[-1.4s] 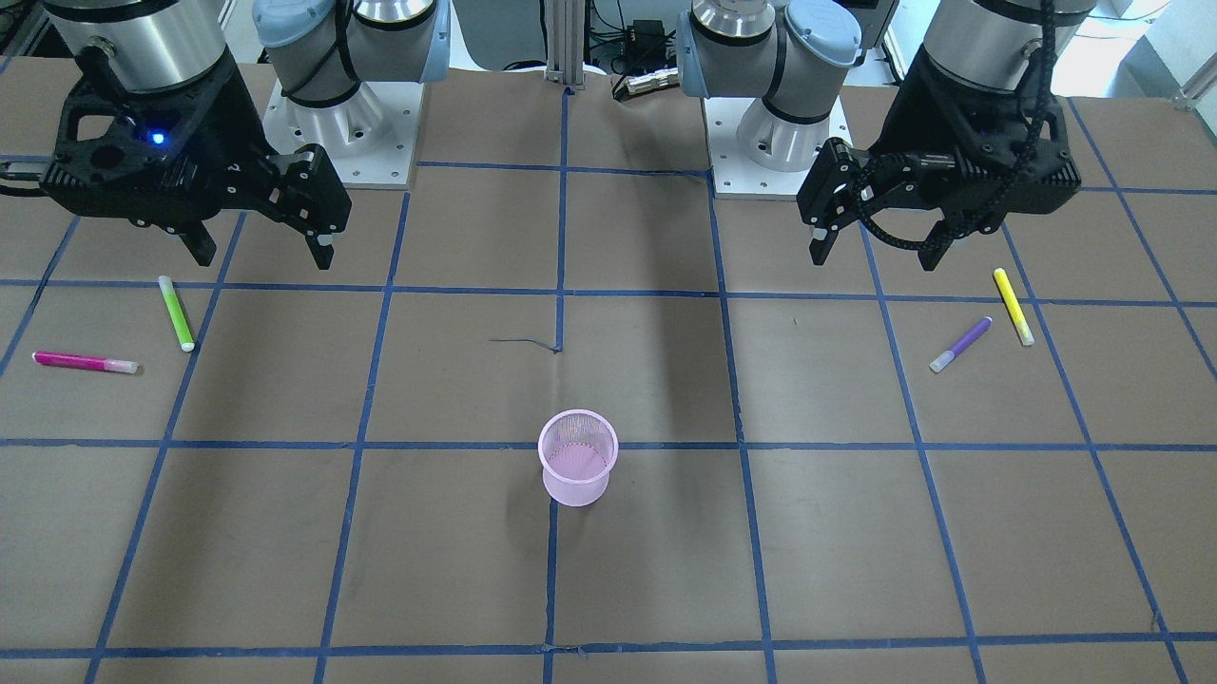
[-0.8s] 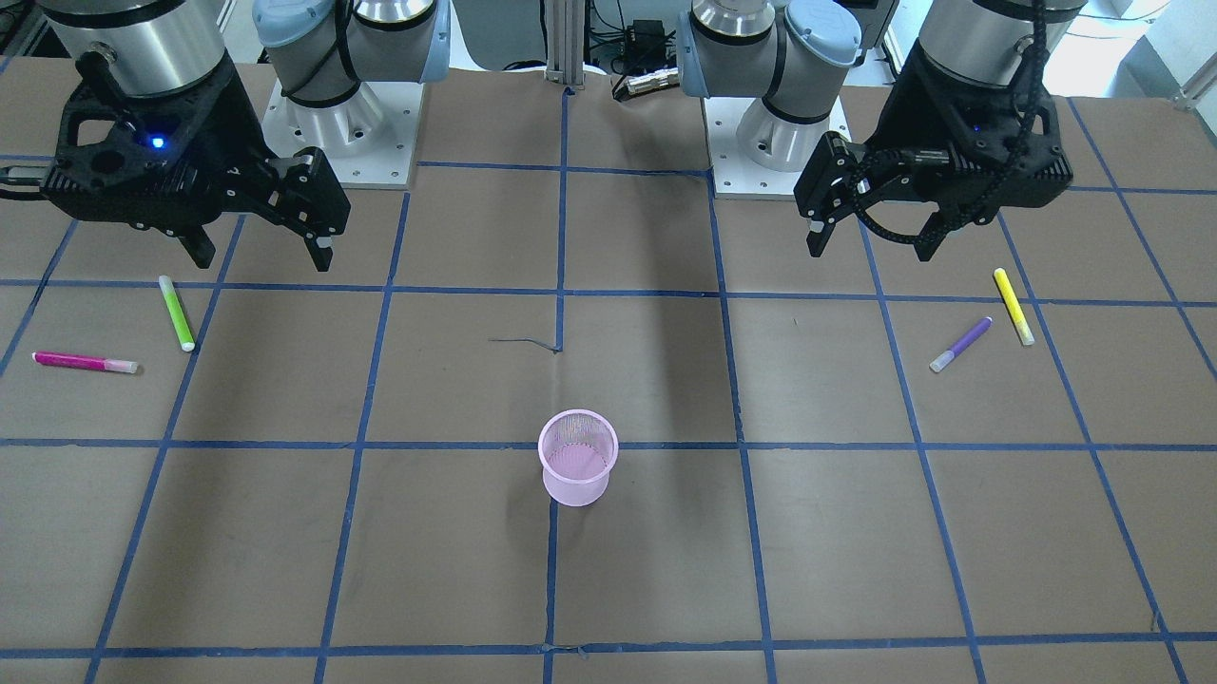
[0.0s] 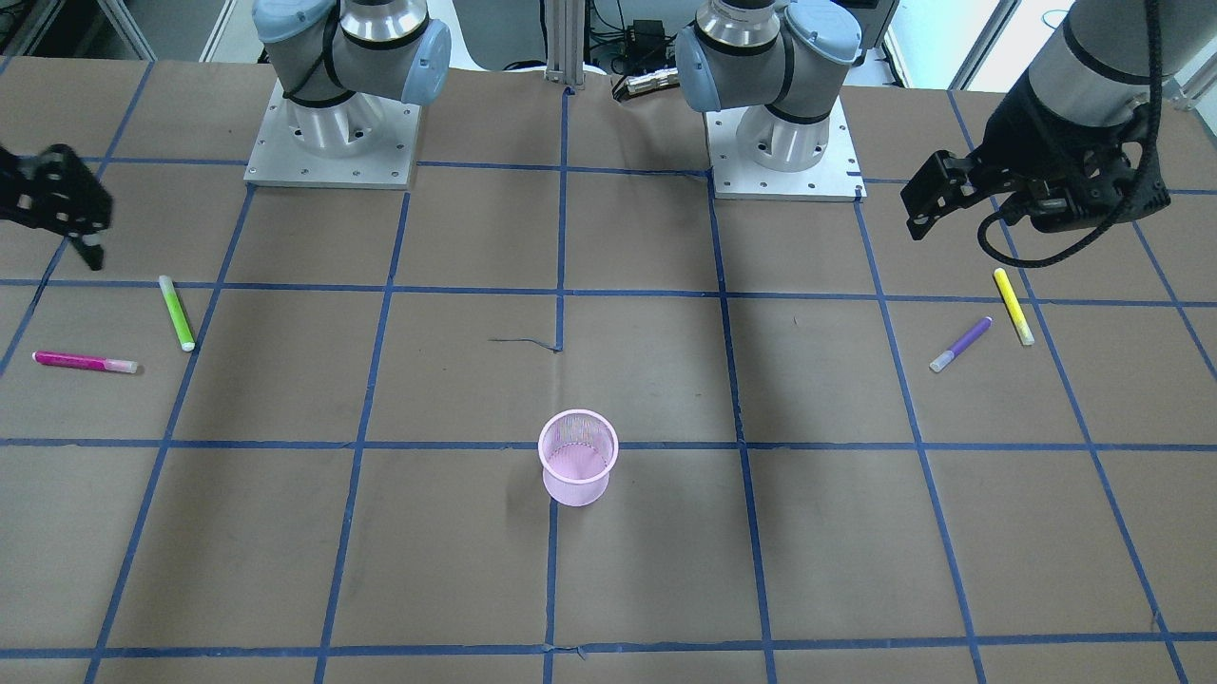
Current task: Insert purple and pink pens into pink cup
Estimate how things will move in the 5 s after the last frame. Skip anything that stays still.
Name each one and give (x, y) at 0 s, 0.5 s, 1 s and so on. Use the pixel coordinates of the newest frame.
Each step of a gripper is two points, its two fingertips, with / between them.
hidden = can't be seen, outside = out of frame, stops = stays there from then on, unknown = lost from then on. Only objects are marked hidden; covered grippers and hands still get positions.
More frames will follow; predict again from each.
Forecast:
pink pen: (86, 363) (86, 363) (86, 363) (86, 363) (86, 363) (86, 363) (86, 363) (86, 363) (86, 363) (90, 353) (95, 340)
purple pen: (960, 344) (960, 344) (960, 344) (960, 344) (960, 344) (960, 344) (960, 344) (960, 344) (969, 351) (986, 352) (1005, 349)
robot's left gripper: (998, 221)/(913, 233) (1053, 217)/(966, 208) (1071, 236)/(1012, 206) (1054, 275)/(1000, 245) (1038, 312)/(982, 282) (1019, 341)/(968, 305) (1010, 346)/(962, 309) (1000, 346)/(964, 318) (985, 340)/(971, 329) (990, 338)/(981, 331) (1016, 338)/(1006, 331)
robot's right gripper: (133, 266)/(10, 277) outside outside (8, 270)/outside (23, 322)/outside (39, 325)/outside (61, 327)/(24, 379) (68, 332)/(39, 376) (72, 338)/(53, 368) (67, 343)/(60, 354) (38, 330)/(31, 341)

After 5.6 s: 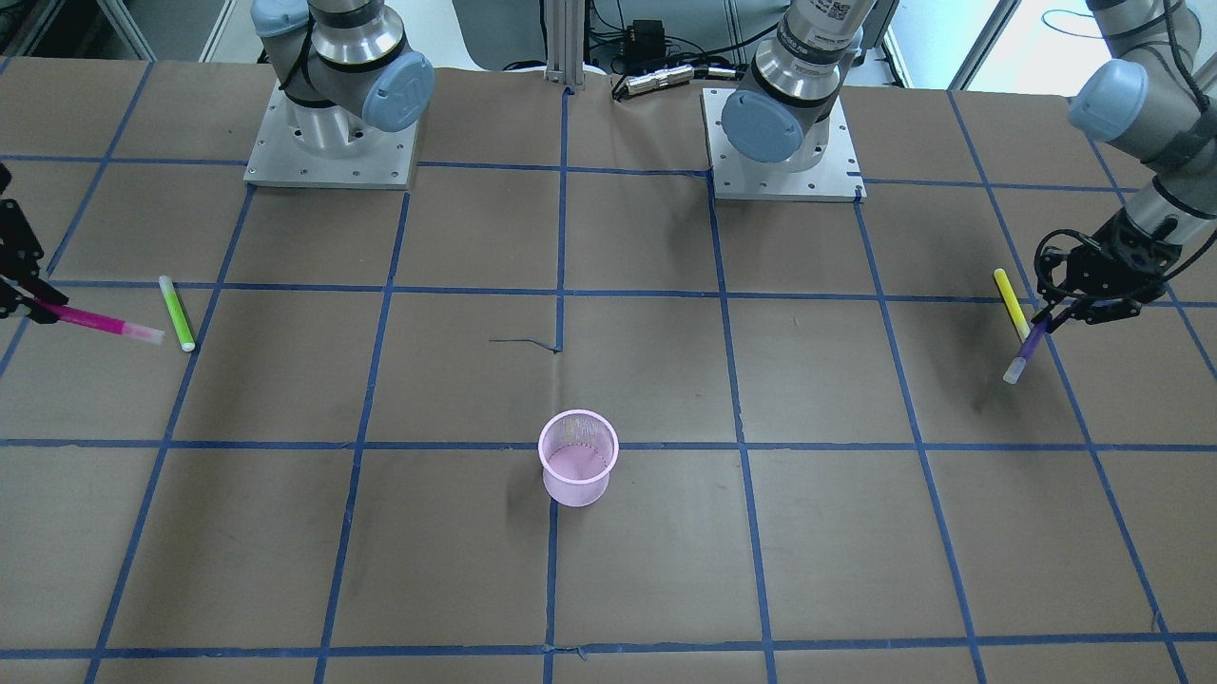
pink pen: (103, 323) (263, 367) (414, 409) (453, 416) (492, 423) (529, 430) (544, 439) (558, 448) (569, 454) stops
purple pen: (1029, 346) (1051, 335) (1073, 325) (1076, 324) (1080, 324) (1083, 323) (1069, 322) (1056, 320) (1014, 323) (908, 336) (823, 344)
robot's left gripper: (1042, 331)/(1031, 324) (1069, 314)/(1057, 306) (1095, 301)/(1081, 293) (1101, 294)/(1086, 287) (1099, 294)/(1083, 287) (1109, 293)/(1094, 286) (1114, 294)/(1098, 287) (1113, 292)/(1097, 285) (1046, 285)/(1028, 279) (900, 302)/(885, 295) (790, 316)/(780, 307)
robot's right gripper: (46, 304)/(38, 318) (210, 313)/(203, 328) (363, 375)/(356, 392) (470, 385)/(466, 400) (492, 387)/(489, 403) (502, 408)/(499, 423) (509, 393)/(498, 446) (491, 374)/(469, 456) (302, 303)/(233, 387) (257, 254)/(153, 304) (289, 258)/(177, 254)

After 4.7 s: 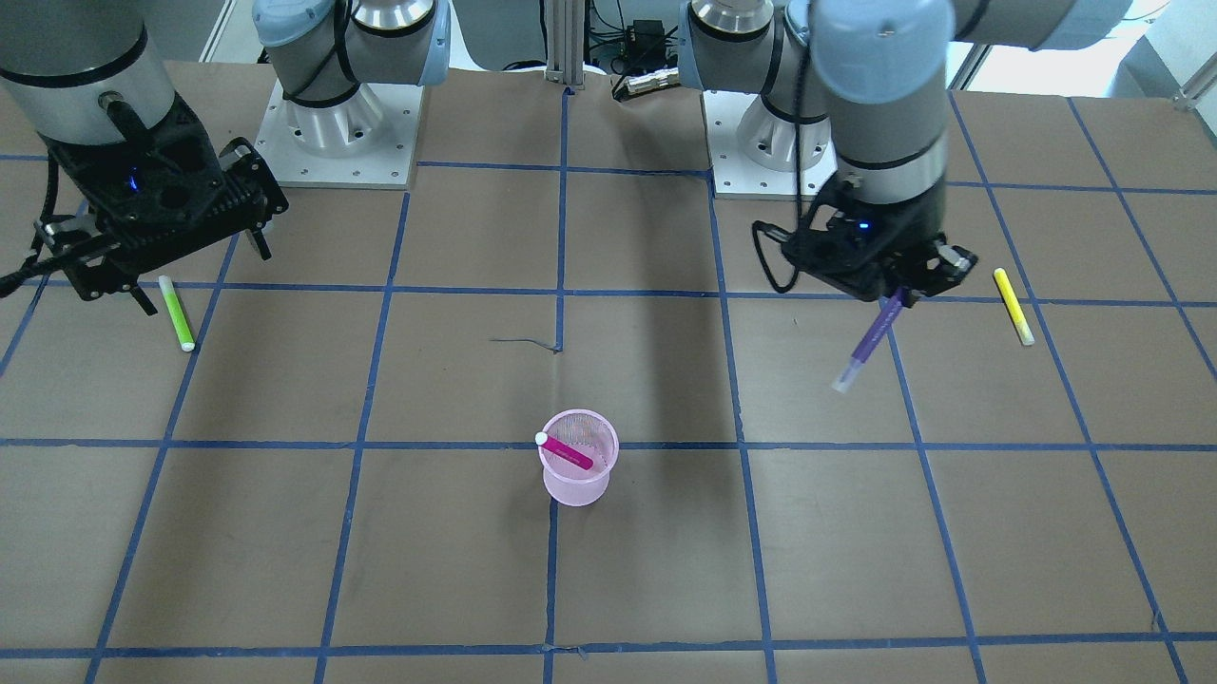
purple pen: (871, 340) (798, 345) (725, 351) (668, 356) (639, 366) (625, 382) (611, 398) (608, 403) (606, 408) (606, 415) (606, 421)
robot's left gripper: (846, 309)/(833, 301) (774, 319)/(767, 310) (738, 328)/(735, 318) (693, 331)/(694, 322) (651, 346)/(655, 338) (635, 367)/(640, 358) (628, 378)/(634, 369) (624, 384)/(629, 375) (623, 388)/(628, 379) (618, 392)/(623, 383) (601, 408)/(621, 370)
robot's right gripper: (267, 251)/(153, 279) (303, 262)/(194, 251) (320, 273)/(215, 263) (321, 283)/(214, 276) stops

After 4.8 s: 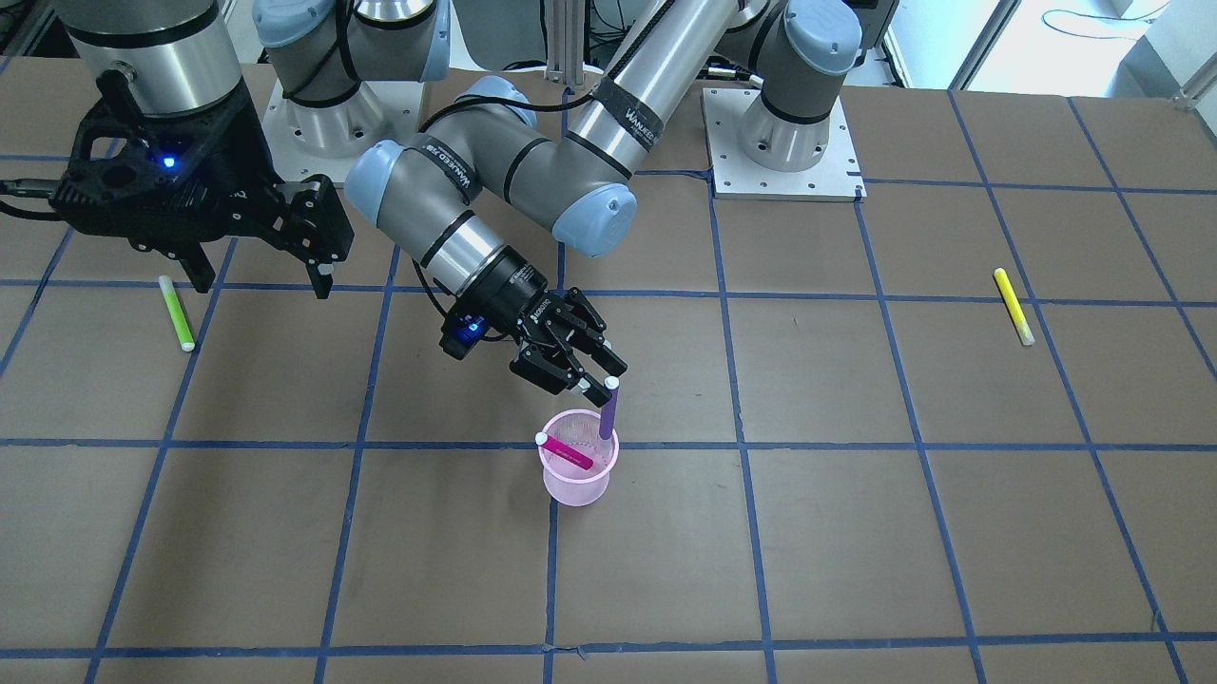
purple pen: (607, 422) (604, 420) (602, 419) (597, 426) (589, 439) stops
robot's left gripper: (608, 403)/(622, 378) (600, 408)/(622, 367) (602, 406)/(621, 366) (607, 404)/(620, 373) (608, 405)/(619, 381) (605, 405)/(620, 368) (647, 382)/(657, 347) (740, 358)/(730, 325) (872, 324)/(826, 297) (974, 281)/(900, 267) (925, 266)/(843, 267)

